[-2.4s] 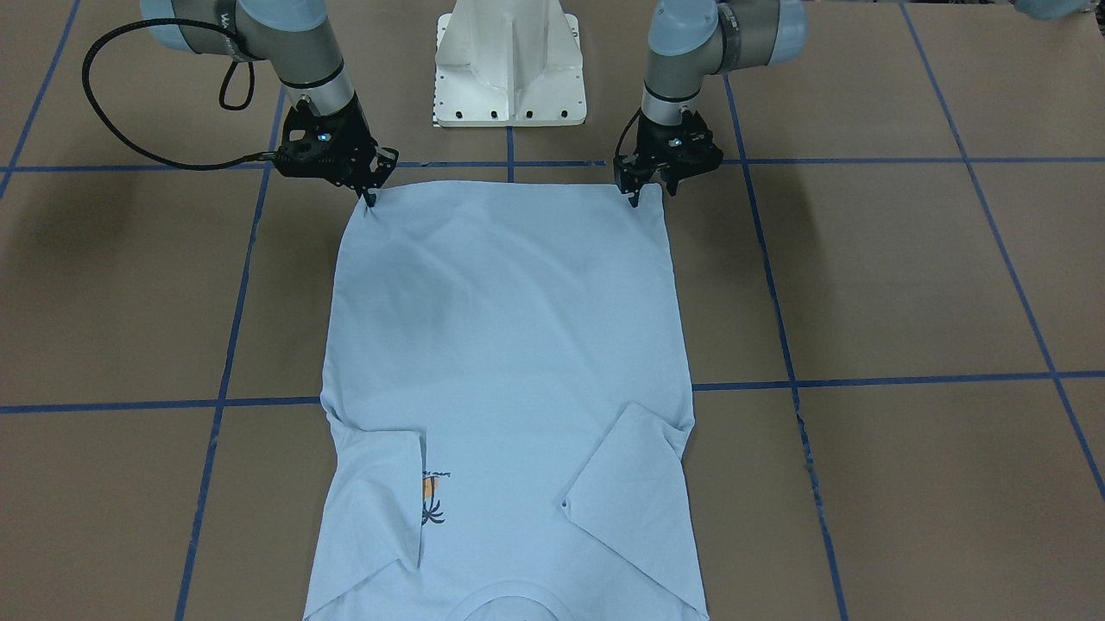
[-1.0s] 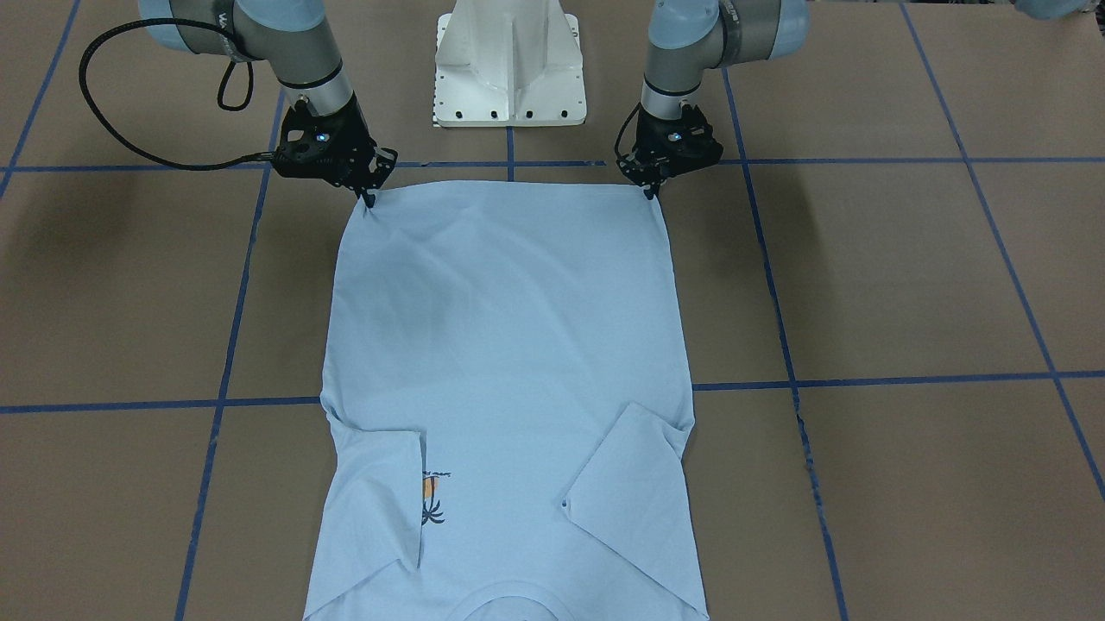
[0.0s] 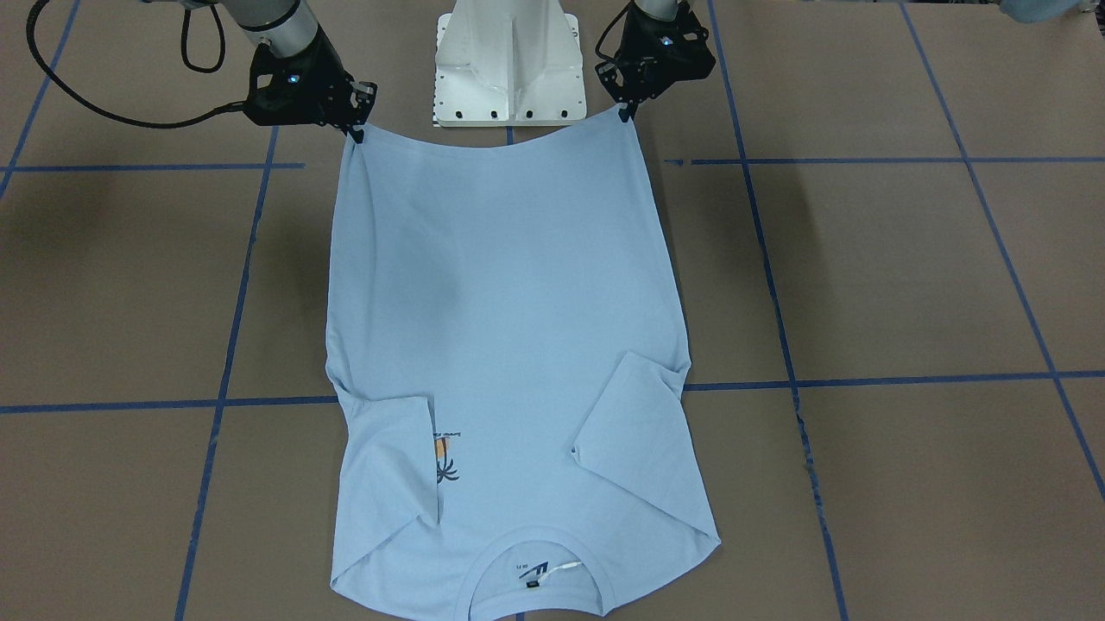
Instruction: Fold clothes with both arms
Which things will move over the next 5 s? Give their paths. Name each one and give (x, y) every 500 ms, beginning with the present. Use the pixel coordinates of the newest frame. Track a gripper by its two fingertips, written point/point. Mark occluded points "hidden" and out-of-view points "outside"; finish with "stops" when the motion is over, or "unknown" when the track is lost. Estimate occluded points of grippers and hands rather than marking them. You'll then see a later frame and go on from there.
light blue T-shirt: (513, 383) (503, 306) (505, 318) (507, 335) (510, 358) (510, 374) (509, 381) stops
robot's left gripper: (624, 118)/(623, 118) (608, 53)/(607, 53) (620, 67)/(619, 67) (654, 127)/(653, 127) (664, 201)/(663, 201) (697, 301)/(695, 302) (701, 376)/(699, 376) (714, 400)/(712, 400) (710, 412)/(709, 412) (704, 412)/(702, 413) (714, 409)/(681, 415)
robot's right gripper: (359, 139)/(357, 139) (350, 71)/(348, 71) (357, 124)/(355, 124) (334, 202)/(332, 202) (328, 256)/(326, 256) (328, 333)/(325, 333) (353, 407)/(351, 407) (341, 443)/(339, 443) (331, 461)/(328, 461) (345, 457)/(343, 456) (361, 457)/(324, 451)

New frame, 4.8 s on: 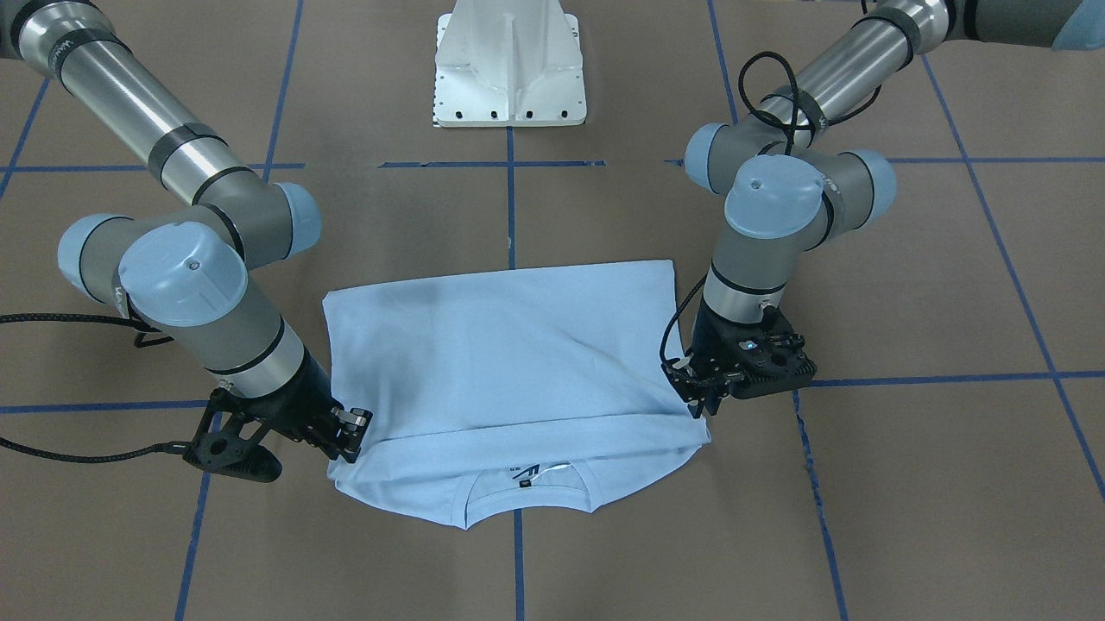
light blue T-shirt: (509, 390) (509, 390) (509, 390) (509, 390) (509, 390) (502, 373) (488, 341) (471, 305) (453, 264) (445, 248) (445, 248)
robot's left gripper: (704, 412)/(697, 413) (723, 403)/(669, 413) (722, 399)/(659, 409) (717, 392)/(654, 402) (716, 390)/(652, 400) (712, 388)/(649, 397) (712, 388)/(649, 397) (713, 388)/(649, 397) (706, 384)/(643, 392) (687, 342)/(626, 348) (647, 267)/(598, 279)
robot's right gripper: (354, 455)/(340, 453) (369, 444)/(311, 436) (367, 346)/(308, 345) (364, 314)/(307, 311) (361, 309)/(309, 305) (342, 302)/(339, 301) (355, 235)/(354, 236) (368, 138)/(367, 139) (369, 95)/(361, 97) (385, 109)/(343, 118) (381, 152)/(327, 162)

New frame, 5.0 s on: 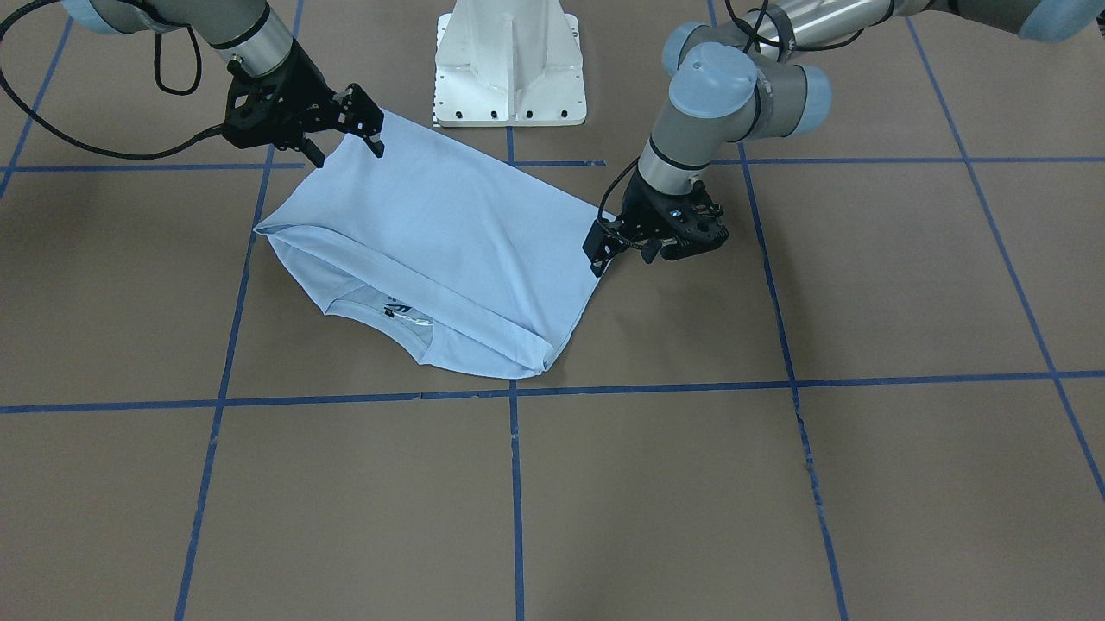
light blue T-shirt: (445, 248) (445, 248) (445, 248) (445, 248) (447, 249) (448, 250) (450, 251) (464, 270) (488, 303) (511, 335) (525, 356)
robot's left gripper: (645, 262)/(597, 274) (627, 218)/(588, 233) (633, 225)/(596, 242) (635, 232)/(610, 244) (636, 234)/(619, 242) (627, 232)/(626, 233) (631, 236)/(630, 236) (651, 283)/(650, 283) (671, 368)/(671, 369) (674, 451)/(673, 451) (662, 515)/(661, 515)
robot's right gripper: (380, 154)/(326, 164) (385, 168)/(329, 178) (386, 173)/(330, 183) (384, 176)/(329, 185) (383, 178)/(327, 187) (381, 181)/(325, 190) (378, 187)/(323, 194) (377, 190)/(321, 197) (373, 200)/(317, 206) (371, 206)/(315, 211) (369, 212)/(313, 216)

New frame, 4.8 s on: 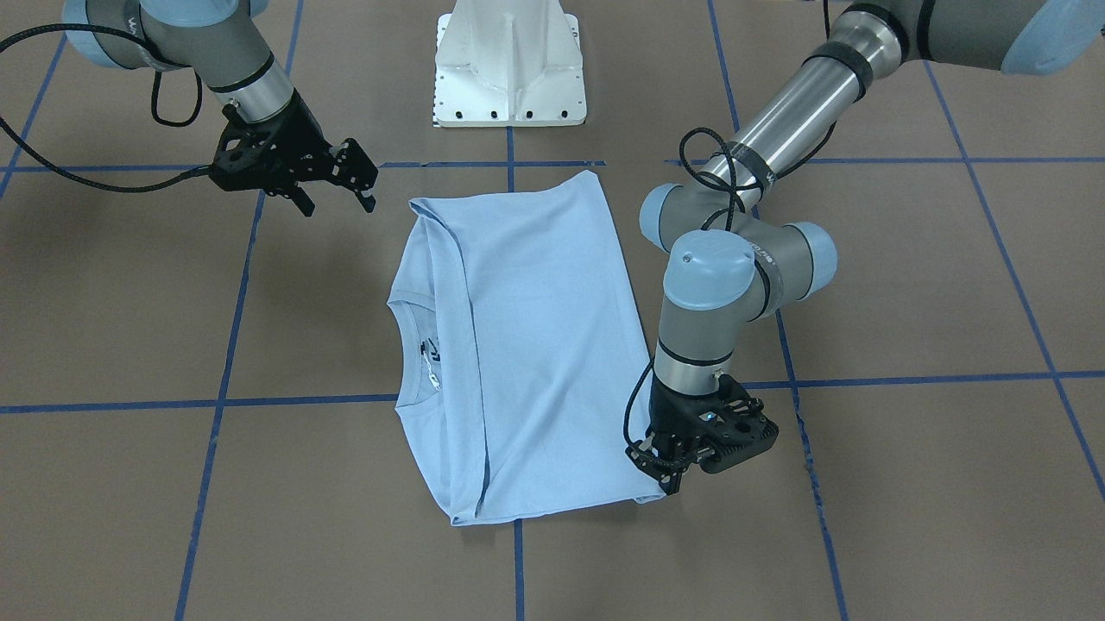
light blue T-shirt: (523, 352) (528, 359) stops
robot's left gripper: (668, 488)/(667, 489) (665, 525)/(662, 526) (721, 499)/(663, 510) (746, 426)/(683, 432) (746, 404)/(684, 409) stops
robot's right gripper: (370, 210)/(314, 214) (368, 214)/(312, 218) (392, 231)/(334, 236) (449, 238)/(388, 250) (477, 221)/(423, 245) (480, 227)/(434, 252) (477, 239)/(454, 252) (470, 243)/(462, 248) (464, 247)/(464, 247) (432, 248)/(432, 248) (408, 234)/(406, 235)

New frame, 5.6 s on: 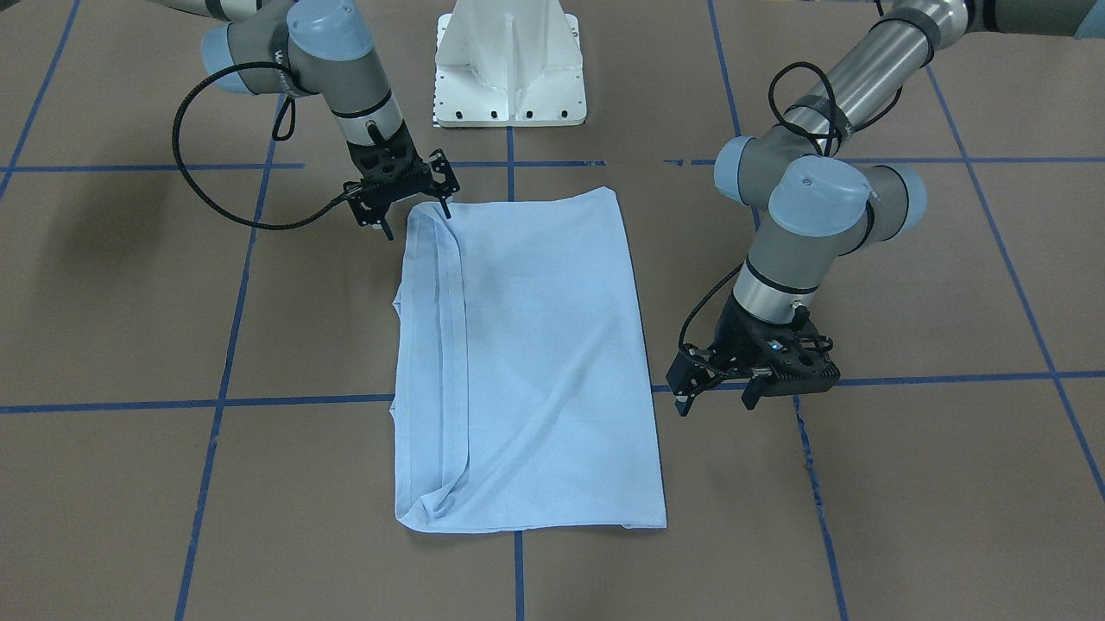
robot's right gripper: (442, 221)/(397, 237) (468, 230)/(429, 246) (456, 241)/(448, 244) (458, 236)/(447, 240) (455, 236)/(449, 239) (451, 238)/(450, 238) (431, 243)/(431, 243) (392, 229)/(392, 229) (387, 229)/(374, 232) (424, 277)/(371, 286) (431, 350)/(367, 359)

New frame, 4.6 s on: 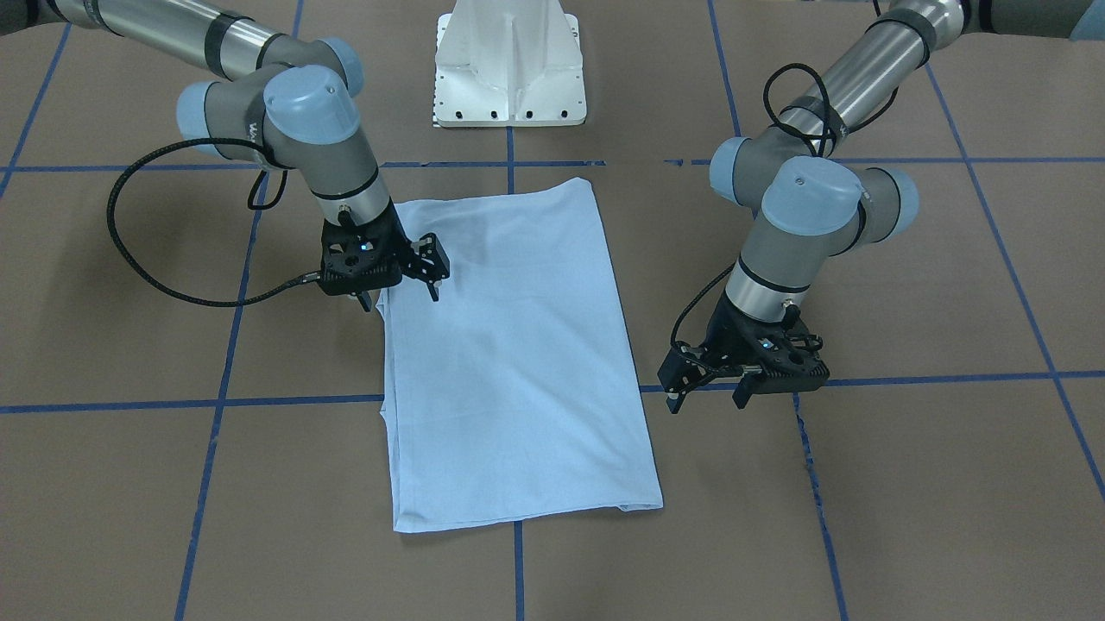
robot's left gripper: (734, 406)/(673, 409) (724, 398)/(662, 398) (695, 371)/(636, 369) (645, 263)/(599, 270) (605, 189)/(565, 207) (601, 180)/(563, 199) (600, 180)/(565, 199) (591, 181)/(565, 196) (585, 184)/(567, 194) stops
robot's right gripper: (432, 295)/(371, 304) (433, 362)/(369, 373) (451, 365)/(385, 377) (422, 295)/(355, 304) (410, 252)/(343, 261) (416, 246)/(350, 254) stops

